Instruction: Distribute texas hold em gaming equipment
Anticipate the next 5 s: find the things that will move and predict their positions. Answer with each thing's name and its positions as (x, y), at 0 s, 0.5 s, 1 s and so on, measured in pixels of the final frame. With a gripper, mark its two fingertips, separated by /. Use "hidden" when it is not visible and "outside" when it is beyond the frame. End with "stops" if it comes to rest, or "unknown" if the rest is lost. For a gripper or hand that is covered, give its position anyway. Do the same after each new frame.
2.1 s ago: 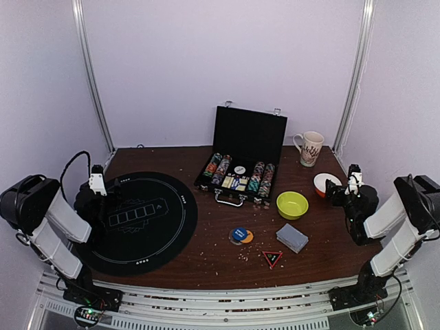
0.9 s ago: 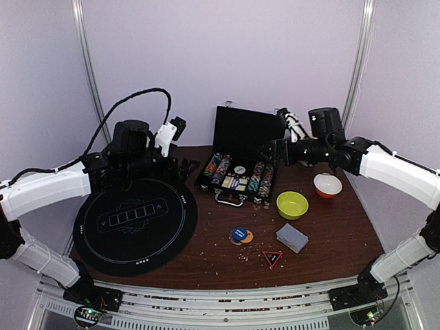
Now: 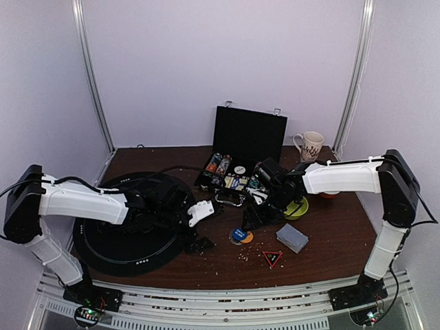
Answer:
left gripper: (214, 245)/(223, 210) (217, 252)/(230, 219) (216, 251)/(228, 218) (218, 250)/(229, 218) (229, 249)/(241, 219) (236, 249)/(248, 221) (239, 247)/(251, 223) (241, 245)/(252, 223) (241, 245)/(252, 223) (238, 251)/(250, 224) (238, 251)/(250, 225)
right gripper: (246, 230)/(243, 216) (245, 232)/(243, 219) (241, 237)/(236, 223) (239, 238)/(234, 223) (243, 234)/(239, 223) (245, 232)/(244, 225) (245, 232)/(245, 226) (245, 232)/(246, 226) (246, 232)/(247, 227) (250, 234)/(250, 229) (250, 235)/(250, 231)

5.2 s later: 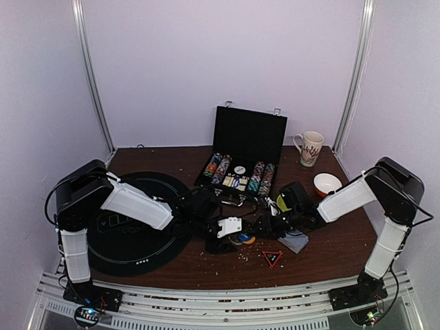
blue small blind button: (245, 235) (248, 234) (251, 233) (273, 209) (280, 205) (282, 205) (280, 199) (271, 198) (260, 201) (248, 203) (232, 207)
orange big blind button: (248, 238) (250, 238) (252, 237) (273, 214) (280, 210) (282, 210) (280, 205) (272, 204) (261, 207) (250, 209) (234, 213)
clear round dealer button: (238, 237) (238, 237) (238, 237) (239, 235) (239, 235) (238, 234) hidden (146, 236) (145, 239) stops
left gripper: (238, 250)/(250, 225) (238, 249)/(250, 223) (237, 248)/(250, 220) (241, 243)/(260, 217) (241, 241)/(262, 217) (239, 241)/(260, 216) (194, 232)/(206, 218) (155, 233)/(161, 227) (146, 244)/(153, 233) (150, 231)/(157, 209) (185, 224)/(186, 207)
right gripper: (250, 235)/(250, 231) (252, 234)/(252, 230) (254, 232)/(253, 228) (276, 210)/(275, 206) (284, 206)/(283, 202) (285, 206)/(284, 202) (283, 201)/(283, 197) (275, 199)/(274, 196) (264, 202)/(263, 199) (252, 205)/(252, 201) (237, 209)/(235, 205)

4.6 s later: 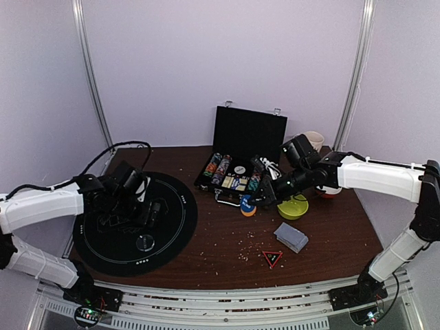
blue small blind button: (247, 204) (230, 207) (217, 211) (217, 215) (216, 212) (214, 205) (211, 205) (196, 212) (192, 214) (190, 217) (177, 208)
orange big blind button: (248, 209) (232, 214) (219, 219) (219, 222) (218, 218) (217, 211) (213, 212) (198, 217) (196, 220) (197, 222) (197, 219)
left gripper: (151, 228)/(157, 204) (189, 223)/(190, 208) (220, 220)/(216, 211) (217, 221)/(215, 215) (214, 216)/(213, 212) (212, 209)/(212, 205) (210, 209)/(209, 205) (196, 215)/(196, 212) (193, 217)/(192, 214) (190, 219)/(190, 216) (178, 210)/(177, 207)
right gripper: (251, 205)/(250, 201) (235, 209)/(234, 205) (222, 213)/(220, 209) (222, 216)/(220, 213) (224, 215)/(224, 210) (224, 214)/(229, 206) (220, 214)/(224, 206) (203, 220)/(205, 216) (202, 223)/(203, 220) stops

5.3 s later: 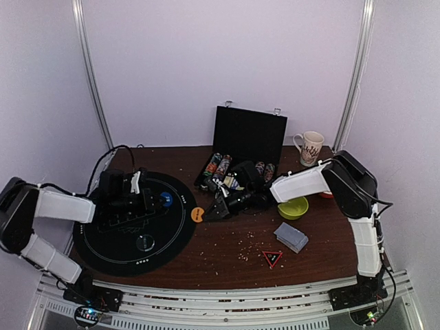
blue small blind button: (166, 199) (111, 208) (80, 232) (79, 233) stops
orange big blind button: (198, 214) (198, 209) (198, 207) (197, 204) (197, 201) (195, 197) (187, 177) (179, 170) (170, 174) (155, 174) (141, 173)
left gripper: (166, 201)/(165, 199) (112, 210)/(111, 205) (80, 233)/(81, 226) (78, 234)/(81, 225) (76, 236)/(82, 225) (74, 231)/(83, 218) (116, 182)/(126, 171) (168, 173)/(170, 168) (166, 172)/(167, 168) (153, 173)/(154, 169) (140, 174)/(141, 170)
right gripper: (203, 218)/(203, 215) (203, 213)/(203, 210) (203, 210)/(203, 207) (203, 207)/(203, 204) (202, 204)/(202, 201) (201, 199)/(201, 197) (193, 182)/(193, 179) (185, 175)/(185, 172) (186, 178)/(185, 174) (196, 177)/(192, 171) (205, 175)/(199, 167)

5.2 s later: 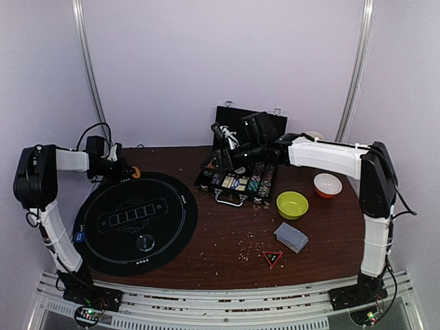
left gripper: (135, 174)/(135, 171) (135, 180)/(137, 176) (129, 176)/(136, 172) (135, 182)/(143, 172) (150, 198)/(157, 180) (153, 201)/(159, 179) (154, 198)/(160, 176) (174, 187)/(183, 171) (183, 174)/(195, 165) (194, 173)/(207, 156) (200, 173)/(216, 155)
right gripper: (209, 175)/(202, 166) (213, 174)/(202, 165) (219, 173)/(205, 164) (234, 185)/(219, 174) (256, 206)/(242, 194) (270, 221)/(258, 206) (283, 221)/(272, 204) (274, 188)/(263, 173) (243, 172)/(229, 159) (244, 177)/(226, 166) (246, 180)/(228, 170)

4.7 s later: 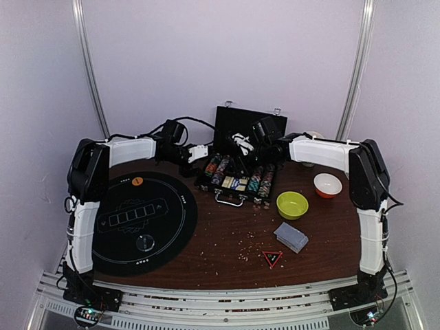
black poker chip case: (243, 157) (243, 157) (243, 157) (243, 157) (243, 157) (243, 157) (243, 157) (243, 159) (243, 166) stops
left gripper: (198, 173)/(212, 153) (200, 174)/(218, 156) (203, 177)/(220, 159) (206, 180)/(223, 163) (203, 166)/(214, 146) (191, 158)/(200, 137) (190, 162)/(199, 139) (194, 171)/(202, 146) (204, 184)/(215, 164) (205, 190)/(217, 169) (208, 197)/(222, 175)
right gripper: (246, 178)/(228, 168) (246, 181)/(228, 171) (248, 182)/(229, 172) (249, 183)/(230, 174) (243, 188)/(225, 176) (243, 192)/(227, 178) (239, 197)/(224, 185) (238, 202)/(223, 191) (244, 209)/(229, 198) (251, 205)/(235, 193) (262, 199)/(246, 187)

